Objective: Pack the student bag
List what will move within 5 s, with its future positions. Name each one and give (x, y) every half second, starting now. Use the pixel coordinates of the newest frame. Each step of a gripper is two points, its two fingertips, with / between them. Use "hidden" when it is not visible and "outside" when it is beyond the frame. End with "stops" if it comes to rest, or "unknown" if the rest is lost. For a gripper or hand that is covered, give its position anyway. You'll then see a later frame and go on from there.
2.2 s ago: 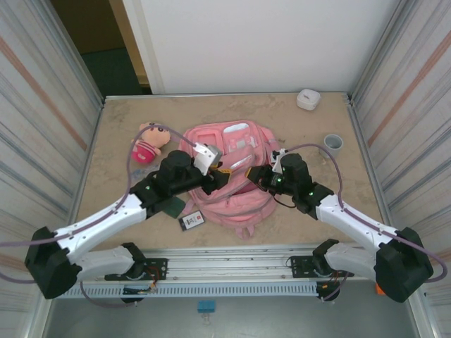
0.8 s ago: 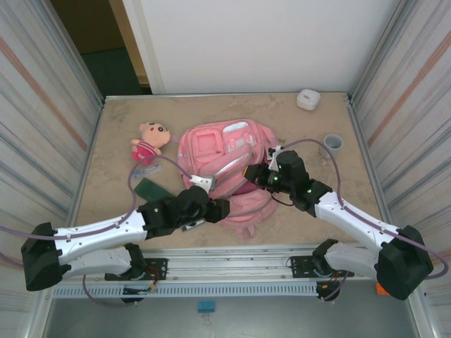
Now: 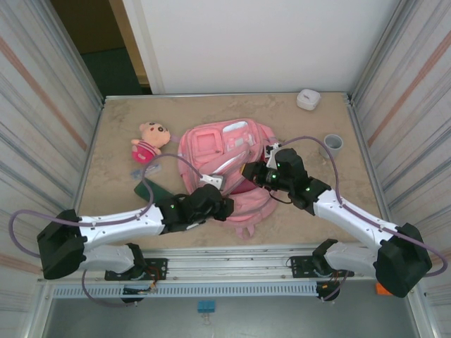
pink backpack: (228, 172) (230, 173) (236, 174) (240, 175) (242, 176) (245, 178) stops
robot's left gripper: (226, 201)/(232, 202) (220, 197)/(221, 197) (213, 196)/(214, 196) (214, 195)/(214, 196) (209, 192)/(209, 192) (210, 193)/(210, 193) (206, 172)/(207, 172) (182, 173)/(201, 171) (145, 200)/(166, 183) (150, 208)/(171, 192) (157, 206)/(177, 191)
robot's right gripper: (240, 169)/(242, 169) (250, 167)/(251, 168) (238, 171)/(246, 176) (238, 174)/(238, 174) (240, 166)/(248, 172) (237, 176)/(238, 177) (249, 162)/(250, 162) (248, 160)/(249, 161) (238, 165)/(249, 171) (242, 194)/(255, 199) (240, 195)/(252, 196)

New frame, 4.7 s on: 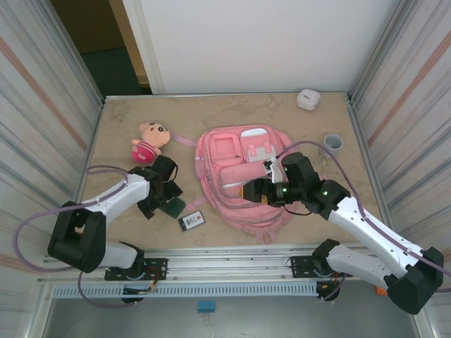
dark green notebook: (160, 198) (164, 196) (164, 196) (164, 195) (165, 195) (167, 195) (177, 193) (189, 189) (208, 177) (229, 169) (253, 165)
robot's left gripper: (153, 211)/(174, 195) (159, 204)/(177, 189) (156, 206)/(174, 188) (157, 201)/(174, 183) (162, 200)/(173, 186) (164, 202)/(172, 186) (178, 196)/(184, 180) (183, 198)/(187, 181) (187, 199)/(191, 179) (185, 185)/(205, 180) (223, 178)/(234, 199)
robot's right gripper: (240, 193)/(253, 196) (241, 195)/(253, 195) (242, 194)/(254, 194) (240, 196)/(252, 195) (239, 196)/(250, 195) (238, 191)/(251, 189) (210, 205)/(224, 199) (192, 201)/(205, 195) (199, 193)/(205, 191) (261, 159)/(265, 161) (300, 157)/(303, 161)

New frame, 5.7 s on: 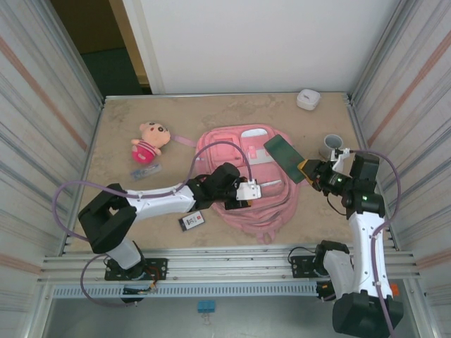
dark green notebook: (286, 159) (285, 169) (284, 180) (272, 186) (249, 178) (232, 171) (223, 170) (221, 170) hidden hidden hidden
robot's left gripper: (249, 185)/(250, 198) (241, 167)/(242, 169) (237, 153)/(238, 154) (240, 151)/(241, 152) (241, 148)/(242, 148) (242, 144)/(243, 145) (242, 142)/(243, 143) (236, 145)/(237, 146) (216, 151)/(232, 160) (130, 177)/(145, 162) (133, 196)/(138, 176)
robot's right gripper: (300, 164)/(302, 169) (315, 166)/(318, 171) (304, 194)/(307, 199) (291, 190)/(293, 194) (258, 181)/(261, 185) (238, 172)/(242, 176) (226, 168)/(231, 175) (242, 177)/(251, 188) (271, 165)/(285, 170) (254, 170)/(270, 170) (253, 170)/(269, 170)

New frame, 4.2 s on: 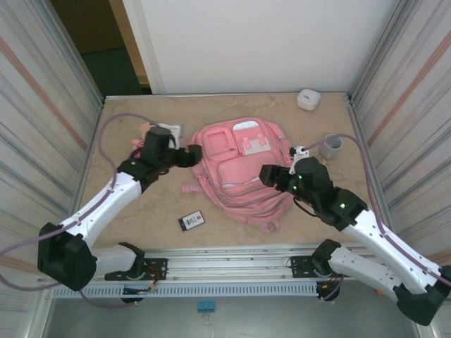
small clear plastic case: hidden hidden (146, 172) (146, 172) (148, 174) (162, 177) (179, 180) (196, 181) (208, 176) (272, 152) (294, 158)
robot's left gripper: (179, 149)/(199, 149) (125, 189)/(135, 170) (135, 196)/(137, 175) (135, 186)/(136, 166) (138, 182)/(138, 170) (144, 185)/(144, 174) (175, 183)/(177, 174) (187, 184)/(189, 174) (192, 185)/(196, 170) (203, 166)/(218, 164) (244, 174)/(253, 196)
robot's right gripper: (263, 167)/(279, 169) (253, 168)/(269, 169) (254, 170)/(270, 170) (257, 169)/(274, 170) (259, 168)/(276, 169) (252, 170)/(267, 170) (218, 187)/(231, 185) (205, 185)/(217, 183) (211, 183)/(214, 183) (279, 154)/(282, 155) (300, 167)/(302, 169)

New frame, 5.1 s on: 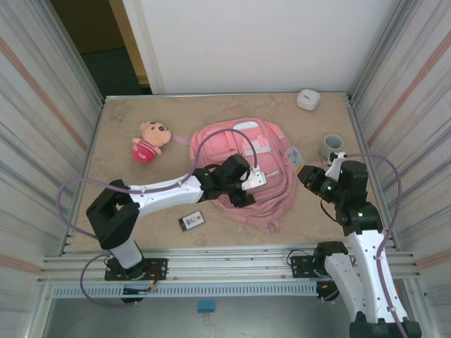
small clear plastic case: (295, 161) (302, 168) (293, 170) (260, 165) (242, 167) (242, 167) hidden hidden hidden hidden hidden
robot's left gripper: (246, 174)/(253, 196) (252, 177)/(253, 180) (242, 150)/(243, 151) (243, 149)/(244, 150) (244, 148)/(245, 149) (243, 148)/(244, 149) (251, 167)/(256, 175) (212, 157)/(227, 168) (188, 161)/(201, 173) (195, 167)/(203, 174) (203, 173)/(208, 177)
robot's right gripper: (300, 168)/(302, 170) (305, 174)/(307, 177) (288, 181)/(291, 184) (256, 170)/(259, 172) (243, 158)/(246, 163) (251, 165)/(259, 175) (279, 168)/(293, 174) (253, 192)/(265, 179) (242, 210)/(246, 194) (241, 208)/(244, 192) (240, 206)/(244, 190)

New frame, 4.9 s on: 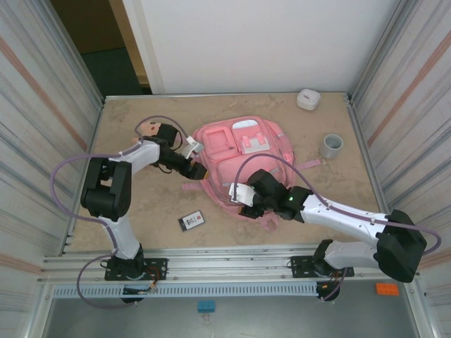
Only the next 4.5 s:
robot's left gripper: (201, 171)/(208, 176) (205, 177)/(205, 177) (200, 177)/(206, 182) (203, 182)/(204, 183) (201, 182)/(205, 186) (194, 177)/(200, 190) (202, 174)/(205, 183) (205, 179)/(205, 181) (215, 195)/(216, 197) (217, 193)/(218, 194)
robot's right gripper: (240, 206)/(244, 190) (242, 202)/(248, 187) (243, 201)/(250, 186) (243, 199)/(252, 185) (243, 191)/(254, 182) (247, 187)/(260, 180) (248, 189)/(260, 183) (249, 189)/(257, 188) (245, 183)/(252, 182) (265, 172)/(276, 178)

